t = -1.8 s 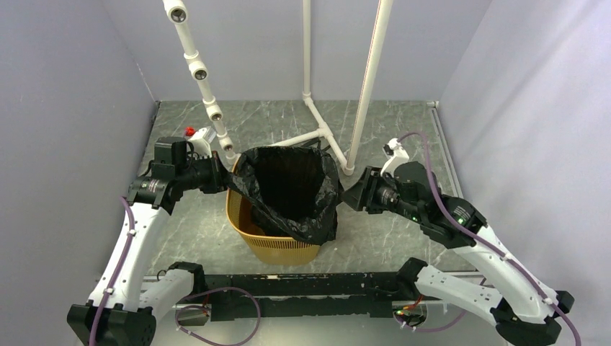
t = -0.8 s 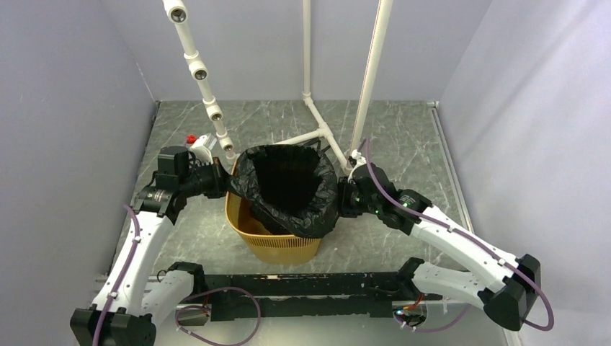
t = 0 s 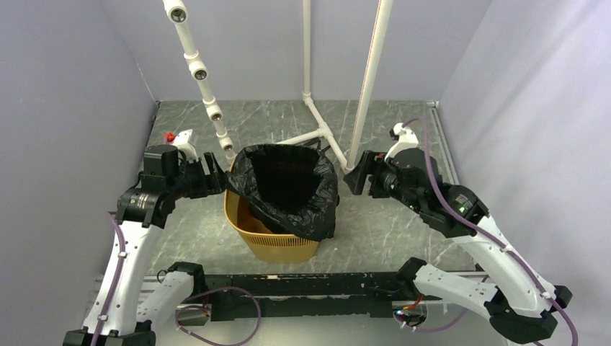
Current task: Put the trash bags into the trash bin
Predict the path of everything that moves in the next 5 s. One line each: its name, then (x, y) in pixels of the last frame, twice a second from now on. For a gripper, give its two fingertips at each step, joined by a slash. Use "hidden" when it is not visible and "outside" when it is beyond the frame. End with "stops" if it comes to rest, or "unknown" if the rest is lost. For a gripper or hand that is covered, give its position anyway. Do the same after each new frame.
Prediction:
robot's left gripper: (209, 184)/(230, 181) (196, 188)/(221, 184) (215, 195)/(233, 198) (228, 197)/(240, 193) (229, 182)/(239, 177) (237, 171)/(244, 167) (241, 176)/(246, 172) (244, 174)/(248, 171) (253, 173)/(253, 173) (245, 177)/(245, 177) (243, 177)/(247, 175)
robot's right gripper: (346, 177)/(369, 177) (310, 145)/(335, 134) (299, 154)/(314, 137) (305, 154)/(308, 151) (320, 157)/(322, 156) stops

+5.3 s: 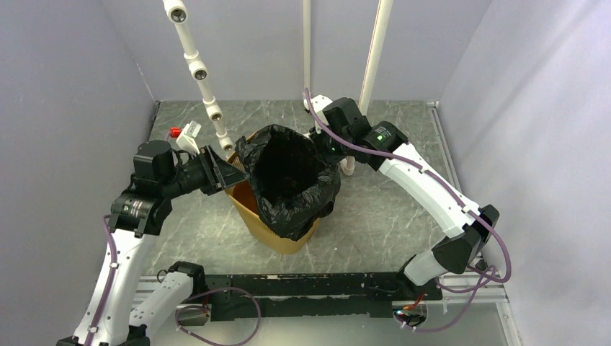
black trash bag: (289, 181) (289, 181) (289, 180) (288, 180) (288, 180) (282, 179) (278, 179) (276, 178) (276, 178) (279, 180) (282, 188)
robot's left gripper: (245, 177)/(249, 175) (248, 175)/(253, 172) (245, 175)/(251, 172) (255, 178)/(262, 176) (261, 175)/(261, 175) (234, 178)/(234, 178) (222, 183)/(222, 183) (217, 182)/(217, 182) (220, 188)/(220, 188) (234, 200)/(234, 200) (213, 219)/(236, 216)

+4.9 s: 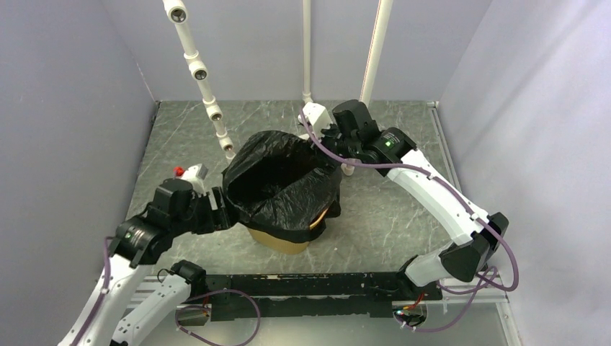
robot's left gripper: (218, 220)/(239, 216) (181, 204)/(208, 201) (189, 197)/(217, 192) (189, 183)/(220, 179) (183, 172)/(212, 165) (208, 181)/(225, 172) (226, 193)/(233, 188) (234, 197)/(237, 194) (244, 208)/(244, 207) (246, 211)/(247, 210) (246, 214)/(247, 213)
robot's right gripper: (317, 156)/(319, 154) (303, 156)/(303, 153) (303, 150)/(312, 119) (353, 151)/(383, 145) (337, 196)/(357, 199) (335, 200)/(344, 201) (331, 194)/(334, 194) (328, 196)/(330, 196) (328, 192)/(331, 192) (325, 196)/(330, 196) (324, 197)/(330, 198)

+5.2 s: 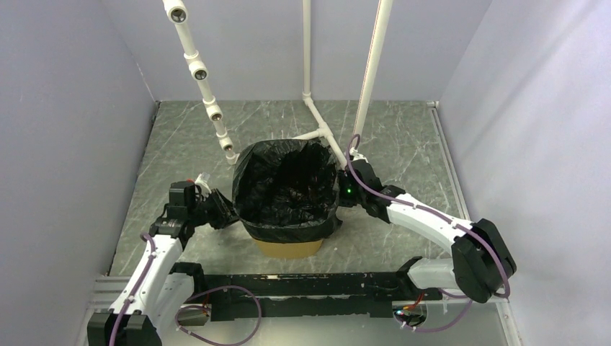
robot's left gripper: (244, 215)/(247, 213) (222, 206)/(234, 195) (199, 162)/(217, 157) (257, 160)/(273, 164) (270, 181)/(287, 187) (273, 192)/(290, 196) (272, 203)/(289, 209) (272, 220)/(288, 226) (273, 216)/(291, 222) (277, 205)/(297, 212) (291, 190)/(310, 198)
robot's right gripper: (324, 197)/(331, 198) (328, 193)/(344, 196) (334, 188)/(349, 193) (331, 194)/(346, 199) (330, 194)/(345, 200) (328, 195)/(344, 200) (326, 196)/(342, 201) (323, 197)/(341, 202) (326, 197)/(345, 202) (335, 189)/(356, 195) (334, 188)/(355, 194)

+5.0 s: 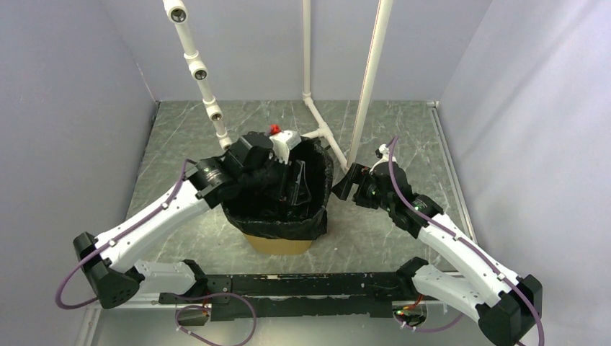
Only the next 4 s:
robot's left gripper: (291, 189)/(310, 198) (215, 163)/(241, 167) (198, 181)/(229, 181) (166, 110)/(193, 102) (204, 176)/(219, 165) (226, 188)/(235, 179) (242, 199)/(254, 193) (226, 206)/(245, 196) (200, 205)/(224, 192)
robot's right gripper: (334, 188)/(355, 194) (325, 190)/(345, 195) (321, 192)/(340, 197) (321, 192)/(340, 197) (321, 191)/(340, 195) (319, 192)/(338, 196) (328, 198)/(348, 202) (332, 188)/(354, 193) (344, 171)/(369, 179)

